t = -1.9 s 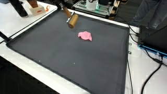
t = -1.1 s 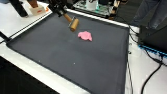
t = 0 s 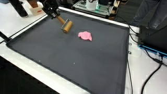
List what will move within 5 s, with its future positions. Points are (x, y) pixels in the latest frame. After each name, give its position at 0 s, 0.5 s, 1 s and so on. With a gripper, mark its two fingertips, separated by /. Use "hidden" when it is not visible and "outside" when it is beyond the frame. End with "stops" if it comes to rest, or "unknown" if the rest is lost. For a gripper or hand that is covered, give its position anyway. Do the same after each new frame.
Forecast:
wooden roller: (65, 24) (67, 25) (69, 24) (76, 23) (87, 24) (91, 25) (92, 25) (96, 25) (99, 26) (100, 27) (100, 30)
gripper: (56, 18)/(60, 16) (58, 19)/(61, 16) (60, 19)/(63, 16) (65, 16)/(71, 13) (81, 14)/(88, 13) (88, 15)/(95, 15) (89, 15)/(95, 15) (101, 14)/(106, 15) (103, 15)/(108, 16) (103, 16)/(108, 18) (104, 18)/(108, 21)

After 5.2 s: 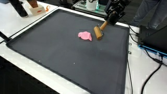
wooden roller: (100, 31) (101, 32) (102, 33) (102, 33) (102, 33) (100, 31) (101, 26) (100, 18) (95, 10) (93, 7) (95, 14)
gripper: (105, 20)/(109, 23) (106, 22)/(109, 26) (110, 24)/(113, 28) (110, 24)/(113, 28) (109, 25)/(113, 28) (107, 21)/(111, 25) (106, 13)/(112, 17) (105, 2)/(111, 5) outside outside outside

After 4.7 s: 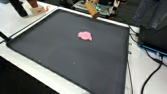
wooden roller: (93, 7) (95, 17) (93, 25) (91, 30) (91, 31) (90, 31) (89, 32) (88, 32) (86, 32) (82, 33) (81, 33)
pink dough: (85, 36) (85, 36) (85, 36) (85, 36) (85, 36) (85, 36) (85, 36) (84, 37) (84, 37) (82, 36) (82, 36)
gripper: outside (99, 4)/(105, 5) (93, 16)/(99, 15) (91, 23)/(96, 21) (90, 24)/(95, 22) (89, 24)/(94, 23) (89, 24)/(94, 23) (87, 24)/(93, 24) (85, 24)/(91, 24) (80, 24)/(86, 25) (80, 25)/(85, 25)

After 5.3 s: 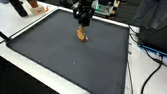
wooden roller: (82, 33) (84, 32) (85, 30) (84, 29) (82, 26) (81, 23) (81, 22) (82, 21) (84, 23) (85, 26) (87, 29)
pink dough: (82, 36) (84, 35) (85, 34) (84, 32) (83, 30) (82, 28) (82, 27) (81, 26) (83, 28) (85, 29) (86, 31)
gripper: (80, 25)/(85, 24) (82, 23)/(88, 22) (81, 21)/(87, 20) (81, 20)/(86, 19) (80, 18)/(85, 17) (77, 14)/(82, 13) (77, 12)/(82, 11) (82, 18)/(86, 15) (82, 18)/(87, 16) (85, 21)/(90, 19) (85, 23)/(90, 22)

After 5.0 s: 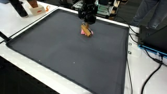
wooden roller: (87, 29) (88, 32) (90, 32) (87, 25) (87, 17) (85, 12) (81, 14) (77, 16) (75, 18) (72, 20) (70, 22)
gripper: (85, 23)/(90, 22) (88, 25)/(93, 24) (88, 24)/(94, 23) (84, 11)/(91, 12) outside outside (73, 4)/(80, 2) (64, 7)/(71, 4) (62, 13)/(68, 9) (62, 16)/(66, 12) (61, 17)/(65, 14)

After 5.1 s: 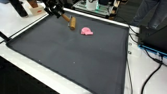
wooden roller: (70, 22) (70, 23) (71, 23) (72, 24) (77, 22) (81, 19) (85, 15) (89, 16) (94, 18) (98, 19) (99, 20)
gripper: (61, 17)/(65, 14) (61, 18)/(65, 15) (61, 19)/(65, 16) (63, 19)/(67, 16) (66, 16)/(72, 14) (72, 10)/(80, 8) (77, 3)/(85, 2) (78, 3)/(86, 1) (86, 7)/(94, 5) (98, 8)/(105, 9) (102, 9)/(107, 12)

